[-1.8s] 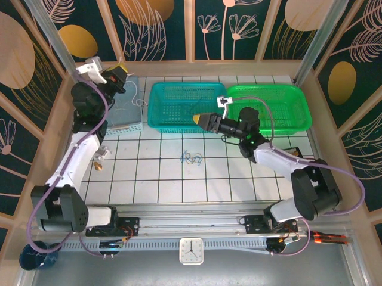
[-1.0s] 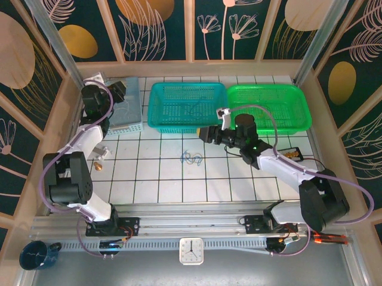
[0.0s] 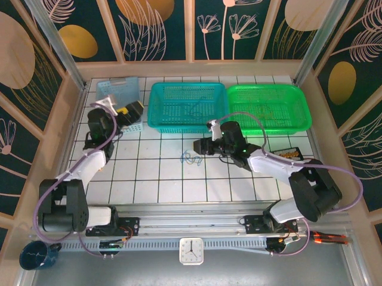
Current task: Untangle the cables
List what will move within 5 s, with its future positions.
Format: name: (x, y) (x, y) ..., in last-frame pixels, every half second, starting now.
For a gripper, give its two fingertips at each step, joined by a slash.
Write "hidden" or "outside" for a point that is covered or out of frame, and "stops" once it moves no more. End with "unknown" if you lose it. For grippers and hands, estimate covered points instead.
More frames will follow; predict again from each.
robot's left gripper: (126, 108)/(139, 102) (157, 135)/(170, 133) (177, 145)/(187, 146) (180, 150)/(187, 150) (182, 151)/(185, 151) (184, 152)/(184, 152) (186, 151)/(186, 151) (186, 148)/(186, 148) stops
robot's right gripper: (193, 144)/(201, 142) (198, 150)/(206, 148) (203, 151)/(210, 150) (205, 156)/(211, 155) (200, 156)/(207, 154) (197, 155)/(204, 153) (194, 156)/(201, 154) (195, 156)/(202, 154) (194, 156)/(201, 153) (193, 153)/(197, 152) (200, 151)/(200, 151)

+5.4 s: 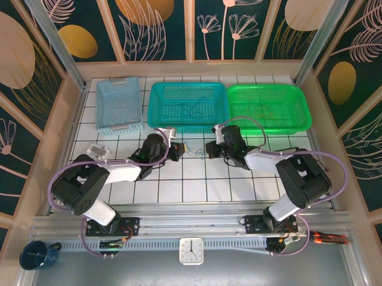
blue cable: (195, 153) (193, 145) (188, 154) (187, 154) (188, 146) (192, 133) (192, 129) (190, 126) (183, 113) (176, 100) (172, 107)
yellow cable: (199, 153) (211, 139) (249, 102) (254, 109) (255, 112) stops
robot's left gripper: (185, 145)/(185, 145) (179, 147)/(179, 147) (178, 148)/(178, 148) (177, 148)/(177, 148) (178, 139)/(178, 139) (181, 121)/(181, 121) (182, 120)/(182, 120) (181, 119)/(181, 119) (177, 109)/(177, 109) (172, 83)/(172, 83) (168, 84)/(177, 84)
robot's right gripper: (207, 147)/(207, 147) (230, 125)/(230, 125) (263, 100)/(263, 100) (273, 96)/(273, 96) (261, 99)/(269, 105) (206, 123)/(214, 121) (195, 136)/(203, 132) (197, 134)/(197, 134) (206, 135)/(206, 135) (204, 135)/(211, 134) (219, 125)/(228, 125)

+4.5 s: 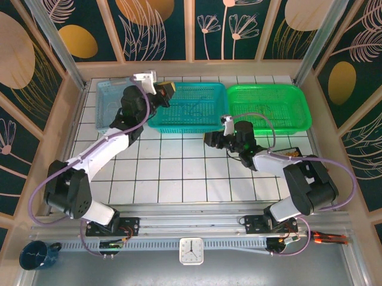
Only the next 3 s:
blue cable: (176, 99) (172, 107) (171, 110) stops
robot's left gripper: (172, 83)/(172, 83) (169, 84)/(176, 84) (156, 88)/(175, 90) (115, 112)/(137, 109) (98, 134)/(119, 127) (99, 136)/(120, 131) (104, 131)/(125, 129)
robot's right gripper: (204, 135)/(211, 134) (219, 125)/(228, 125) (227, 125)/(243, 127) (245, 126)/(265, 132) (262, 126)/(282, 133) (263, 126)/(282, 131) (259, 129)/(278, 132)

